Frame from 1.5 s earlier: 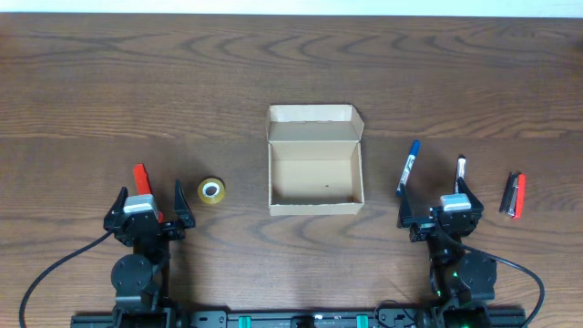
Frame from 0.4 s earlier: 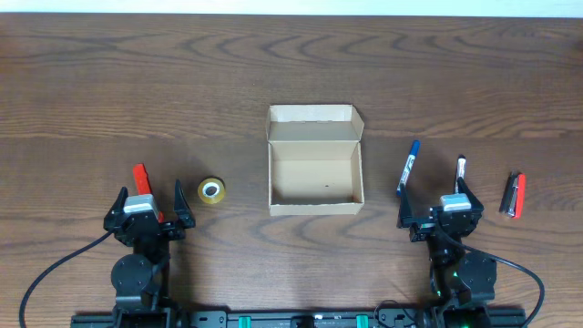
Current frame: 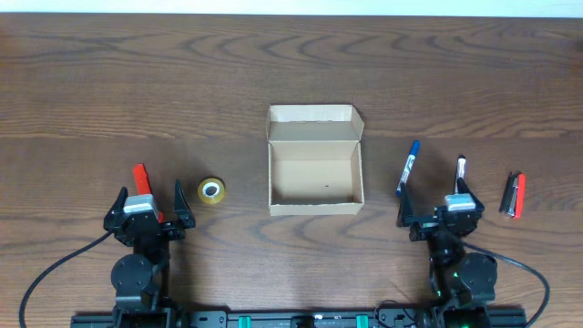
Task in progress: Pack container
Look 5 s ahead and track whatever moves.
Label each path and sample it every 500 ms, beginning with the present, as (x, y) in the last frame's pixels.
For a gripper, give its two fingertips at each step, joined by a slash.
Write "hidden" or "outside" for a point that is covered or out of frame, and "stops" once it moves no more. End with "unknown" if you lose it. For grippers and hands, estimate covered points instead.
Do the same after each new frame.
blue-capped marker: (407, 168) (407, 168) (407, 168) (407, 168) (407, 168) (407, 168) (409, 168) (406, 157) (394, 127) (347, 138) (316, 177)
robot's right gripper: (405, 185)/(454, 180) (433, 158)/(477, 167) (425, 128)/(462, 143) (405, 143)/(446, 153) (391, 141)/(431, 148) (388, 157)/(427, 169) (394, 172)/(425, 183) (409, 176)/(409, 176) (398, 153)/(398, 153) (336, 158)/(336, 158) (322, 180)/(322, 180)

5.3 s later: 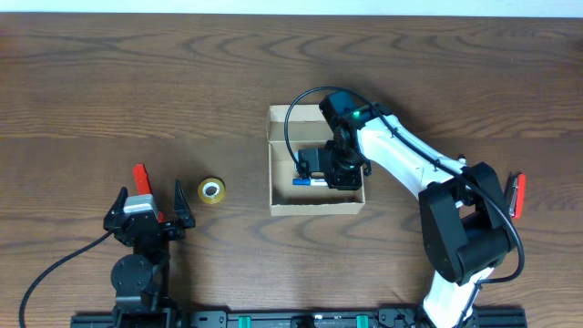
black-capped marker: (458, 184) (458, 184) (458, 184) (458, 184) (458, 184) (458, 184) (445, 169) (424, 143) (402, 117) (330, 151) (321, 166)
robot's right gripper: (331, 184)/(331, 184) (323, 183)/(323, 166) (389, 115)/(430, 102) (471, 150)/(510, 169) (449, 178)/(481, 194) (445, 188)/(476, 202) (452, 193)/(480, 205) (466, 197)/(466, 197) (419, 132)/(419, 132) (331, 164)/(331, 164) (336, 167)/(336, 167)

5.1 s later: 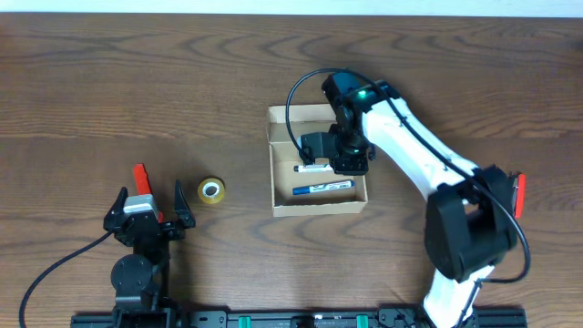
red and black stapler: (513, 194) (513, 194) (513, 194) (513, 194) (513, 194) (513, 194) (513, 194) (511, 189) (425, 125) (380, 134) (344, 162)
robot's right gripper: (337, 171)/(337, 171) (339, 185)/(337, 171) (335, 156)/(350, 124) (483, 120)/(524, 132) (522, 173)/(560, 194) (509, 184)/(546, 200) (495, 194)/(528, 209) (508, 193)/(509, 194) (425, 134)/(426, 134) (341, 152)/(341, 151) (346, 167)/(345, 166)

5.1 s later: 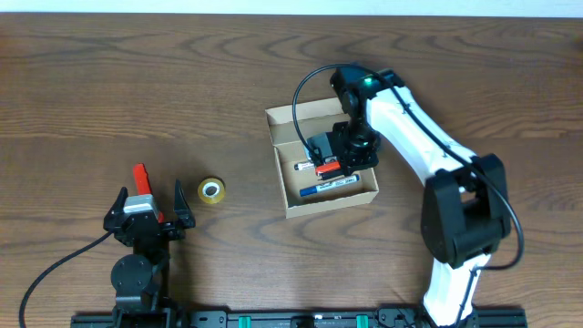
robot's left gripper: (127, 189)/(175, 183) (127, 189)/(175, 183) (129, 191)/(175, 183) (133, 209)/(175, 195) (134, 224)/(177, 207) (142, 190)/(188, 178) (151, 190)/(196, 182) (167, 183)/(209, 178) (172, 204)/(212, 198) (172, 204)/(212, 199) (173, 198)/(213, 193)
robot's right gripper: (344, 169)/(344, 168) (343, 177)/(339, 159) (329, 196)/(326, 161) (319, 164)/(319, 121) (375, 73)/(413, 57) (423, 74)/(464, 72) (431, 78)/(473, 77) (430, 81)/(472, 81) (430, 84)/(472, 84) stops

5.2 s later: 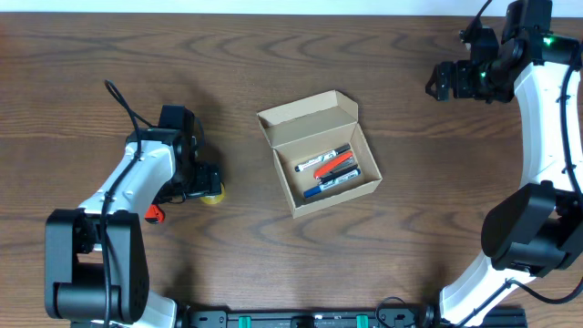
blue-capped marker: (332, 183) (332, 183) (332, 183) (332, 183) (332, 183) (332, 183) (322, 185) (313, 188) stops
black-capped marker: (322, 158) (322, 158) (322, 158) (322, 158) (322, 158) (322, 158) (312, 159) (302, 159) stops
red and black stapler: (335, 167) (335, 167) (335, 167) (335, 167) (335, 167) (335, 167) (325, 168) (314, 169) stops
yellow tape roll: (211, 190) (215, 192) (214, 176) (251, 156) (288, 156) (304, 172) (294, 186) (285, 194) stops
open cardboard box: (320, 154) (320, 154) (320, 154) (320, 154) (320, 154) (320, 154) (309, 155) (298, 156) stops
robot's left gripper: (173, 197)/(213, 192) (175, 199)/(214, 195) (198, 200)/(199, 200) (236, 139)/(237, 140) (298, 150)/(299, 151) (297, 166)/(298, 168) (275, 162)/(298, 193) (266, 132)/(294, 168) (117, 147)/(167, 148) (114, 212)/(158, 196) (129, 205)/(167, 185)
robot's right gripper: (429, 87)/(471, 88) (430, 89)/(471, 90) (430, 89)/(472, 90) (446, 86)/(489, 88) (453, 87)/(496, 90) stops

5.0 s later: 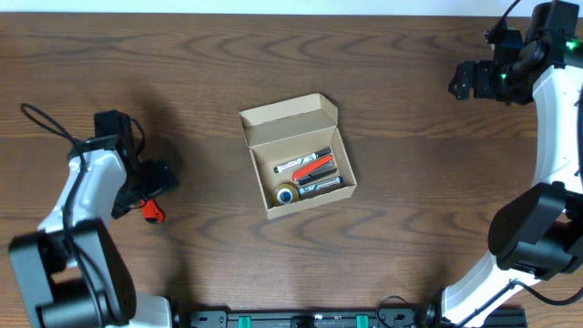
red box cutter: (148, 193) (148, 193) (148, 193) (148, 192) (151, 190) (186, 164) (255, 130) (297, 140) (304, 160) (299, 165) (297, 165)
robot's left gripper: (129, 205)/(167, 185) (143, 208)/(181, 192) (137, 208)/(174, 191) (134, 210)/(169, 194) (150, 203)/(152, 202) (174, 179)/(178, 178) (259, 137)/(262, 141) (282, 139)/(284, 143) (293, 169)/(295, 172) (285, 173)/(288, 180) (278, 167)/(289, 186)

